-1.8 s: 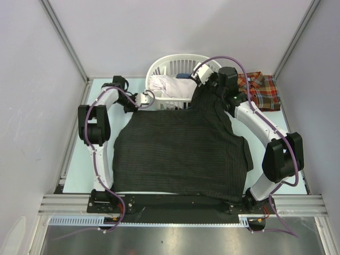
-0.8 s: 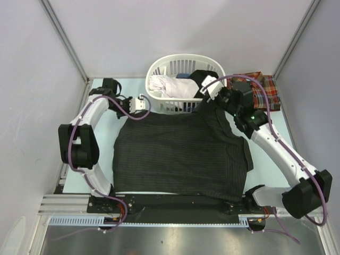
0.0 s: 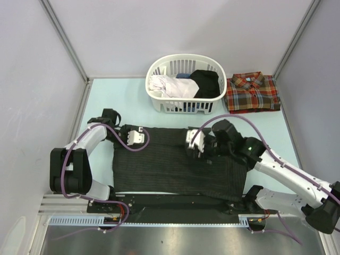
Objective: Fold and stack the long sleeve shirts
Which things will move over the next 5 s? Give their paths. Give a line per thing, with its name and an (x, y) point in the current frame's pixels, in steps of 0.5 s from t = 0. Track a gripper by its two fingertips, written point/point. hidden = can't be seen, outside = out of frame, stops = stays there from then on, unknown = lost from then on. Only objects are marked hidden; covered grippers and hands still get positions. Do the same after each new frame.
dark pinstriped long sleeve shirt: (183, 162) (183, 162) (183, 162) (183, 162) (184, 161) (186, 160) (187, 159) (188, 156) (188, 155) stops
robot's left gripper: (129, 145)/(129, 148) (155, 133)/(154, 145) (188, 156)/(184, 168) (205, 154)/(204, 168) (207, 158)/(207, 163) (218, 138)/(218, 138) (217, 118)/(217, 118) (215, 114)/(215, 114) (212, 105)/(212, 105) (212, 101)/(212, 101) (212, 104)/(212, 104)
robot's right gripper: (194, 158)/(195, 150) (222, 149)/(228, 136) (227, 149)/(230, 138) (226, 142)/(228, 135) (231, 137)/(231, 137) (234, 137)/(236, 135) (236, 134)/(244, 126) (226, 128)/(234, 120) (228, 125)/(237, 118) (220, 122)/(229, 114) (233, 119)/(242, 113)

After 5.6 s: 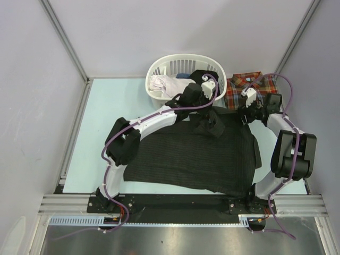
robot's left gripper: (212, 107)/(212, 107) (221, 117)/(221, 117) (198, 126)/(201, 130) (151, 124)/(156, 126) (130, 103)/(146, 109) (121, 102)/(138, 108) (121, 106)/(138, 111) (130, 114)/(144, 122) (156, 147)/(163, 158) (172, 149)/(175, 158) (177, 123)/(177, 123)
robot's right gripper: (235, 118)/(242, 112) (238, 117)/(239, 117) (243, 123)/(248, 120) (253, 121)/(265, 114) (195, 119)/(207, 112) (199, 121)/(211, 117) (207, 114)/(207, 114) (188, 164)/(189, 155) (216, 149)/(223, 134) (226, 145)/(233, 136) (233, 142)/(240, 136)

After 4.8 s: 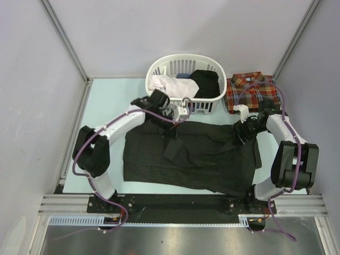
robot's left gripper: (177, 138)/(177, 138) (163, 157)/(163, 157) (151, 164)/(151, 177) (158, 172)/(159, 178) (157, 176)/(158, 180) (156, 171)/(158, 177) (158, 174)/(159, 182) (158, 173)/(159, 181) (160, 176)/(160, 176) (165, 134)/(165, 134) (172, 118)/(172, 118)
robot's right gripper: (233, 143)/(241, 137) (233, 140)/(240, 134) (221, 141)/(226, 133) (220, 141)/(224, 134) (221, 141)/(226, 134) (222, 142)/(227, 135) (222, 142)/(227, 135) (222, 143)/(227, 136) (223, 143)/(229, 137) (214, 129)/(222, 117) (185, 129)/(190, 112)

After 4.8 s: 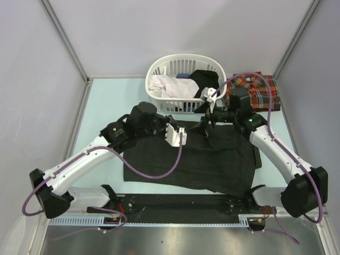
robot's left gripper: (171, 119)/(171, 119) (174, 113)/(174, 115) (160, 97)/(165, 117) (166, 126)/(167, 144) (163, 141)/(164, 158) (158, 135)/(161, 150) (154, 135)/(158, 151) (151, 133)/(156, 149) (171, 136)/(173, 155) (187, 146)/(186, 165) (197, 150)/(190, 170)
robot's right gripper: (189, 129)/(194, 112) (176, 122)/(176, 122) (191, 117)/(191, 117) (193, 159)/(193, 159) (210, 175)/(209, 174) (203, 168)/(205, 158) (194, 165)/(200, 160) (194, 160)/(194, 160) (189, 148)/(189, 148) (193, 161)/(193, 161) (198, 169)/(198, 169)

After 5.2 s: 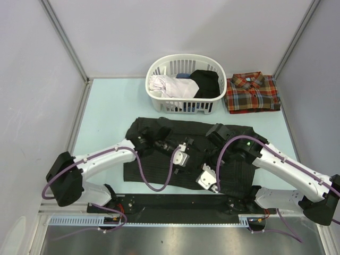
robot's left gripper: (201, 153)/(191, 172) (190, 167)/(190, 167) (192, 154)/(192, 154) (188, 159)/(188, 159) (190, 157)/(190, 157) (190, 154)/(190, 154) (186, 133)/(187, 151) (179, 127)/(184, 146) (193, 137)/(193, 138) (188, 137)/(188, 137) (190, 173)/(190, 173)
robot's right gripper: (197, 170)/(197, 170) (203, 168)/(203, 167) (203, 171)/(198, 152) (202, 157)/(206, 137) (192, 157)/(195, 141) (194, 160)/(197, 141) (194, 148)/(194, 148) (192, 139)/(192, 139) (192, 140)/(192, 140) (207, 146)/(213, 132) (224, 136)/(237, 122)

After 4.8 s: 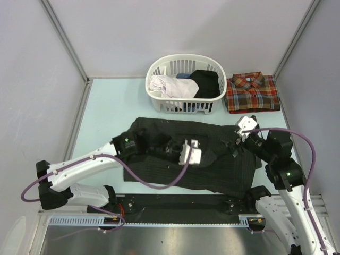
robot's left gripper: (191, 161)/(191, 161) (184, 161)/(184, 161) (174, 140)/(174, 140) (174, 138)/(174, 138) (174, 138)/(174, 138) (172, 137)/(172, 137) (171, 133)/(171, 133) (175, 136)/(175, 136) (174, 133)/(174, 133) (177, 152)/(177, 152) (174, 137)/(174, 137)
robot's right gripper: (222, 140)/(236, 124) (239, 145)/(244, 139) (224, 161)/(227, 153) (215, 160)/(216, 153) (209, 159)/(210, 155) (217, 153)/(217, 153) (228, 157)/(228, 157) (224, 165)/(230, 149) (231, 149)/(231, 149) (233, 156)/(235, 147) (222, 161)/(225, 149)

